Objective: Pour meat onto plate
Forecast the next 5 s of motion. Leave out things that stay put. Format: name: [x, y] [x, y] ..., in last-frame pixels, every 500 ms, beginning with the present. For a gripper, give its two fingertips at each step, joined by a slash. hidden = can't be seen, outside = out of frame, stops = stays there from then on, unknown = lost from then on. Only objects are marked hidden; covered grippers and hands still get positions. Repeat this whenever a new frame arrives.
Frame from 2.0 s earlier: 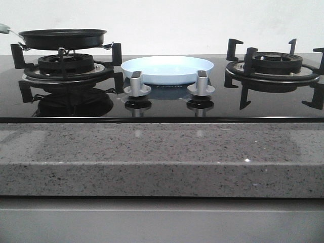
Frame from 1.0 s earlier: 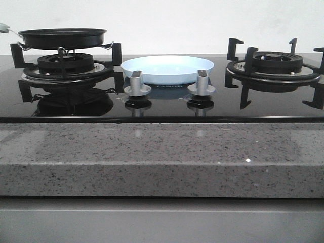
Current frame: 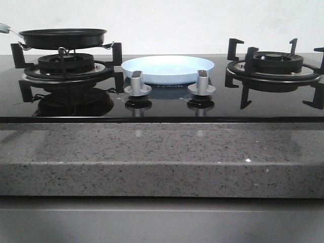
light blue plate: [167, 70] [167, 70] [167, 70] [167, 70] [167, 70] [167, 70] [167, 70] [168, 71] [169, 73] [169, 73] [168, 50]
robot's right gripper: outside outside outside outside outside [223, 9]/[246, 12] [211, 35]/[231, 36] [201, 54]/[219, 55] [199, 66]/[211, 67] [201, 65]/[203, 65] [203, 35]/[205, 36]

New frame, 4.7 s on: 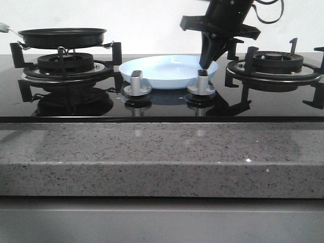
light blue plate: [169, 72] [167, 35] [172, 46] [170, 70] [166, 74] stops
robot's right gripper: [201, 62]/[202, 62] [206, 11]/[207, 12] [218, 18]/[220, 18] [214, 59]/[216, 60] stops

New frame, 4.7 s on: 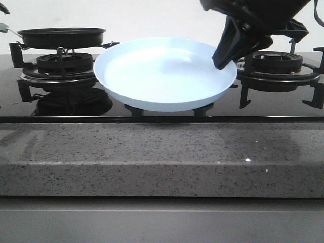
black frying pan: [62, 39] [63, 38] [63, 37] [61, 28] [107, 9] [130, 5] [137, 11] [145, 6] [137, 6] [130, 5] hidden
brown meat slices: hidden hidden hidden [62, 29] [118, 9] [141, 16] [141, 43] [146, 59] [151, 69] [156, 79] [156, 79]

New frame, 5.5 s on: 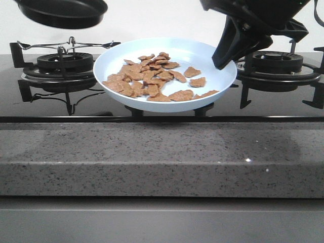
light blue plate: [166, 75] [166, 75] [166, 75] [166, 75] [166, 75] [166, 75] [166, 75] [170, 59] [177, 38] [174, 49] [171, 60]
black frying pan: [61, 9] [62, 31] [66, 38] stops
brown meat slices: [156, 79] [156, 79] [156, 79] [156, 79] [156, 79] [156, 79] [156, 79] [160, 62] [165, 40] [164, 51] [163, 61]
robot's right gripper: [214, 58]/[216, 58] [214, 58]/[216, 58] [214, 58]/[216, 58] [214, 58]/[216, 58] [214, 58]/[216, 58] [214, 58]/[216, 58] [214, 58]/[216, 58] [214, 58]/[216, 58] [229, 1]/[231, 2] [209, 20]/[210, 21] [204, 52]/[205, 53]

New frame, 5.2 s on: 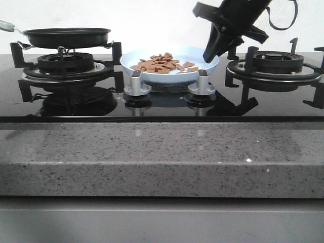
light blue plate: [170, 65] [172, 73] stops
brown meat slices: [163, 65] [166, 73] stops
robot's right gripper: [204, 56]/[205, 56] [200, 62]/[212, 66] [211, 3]/[229, 9] outside outside outside outside outside outside outside outside

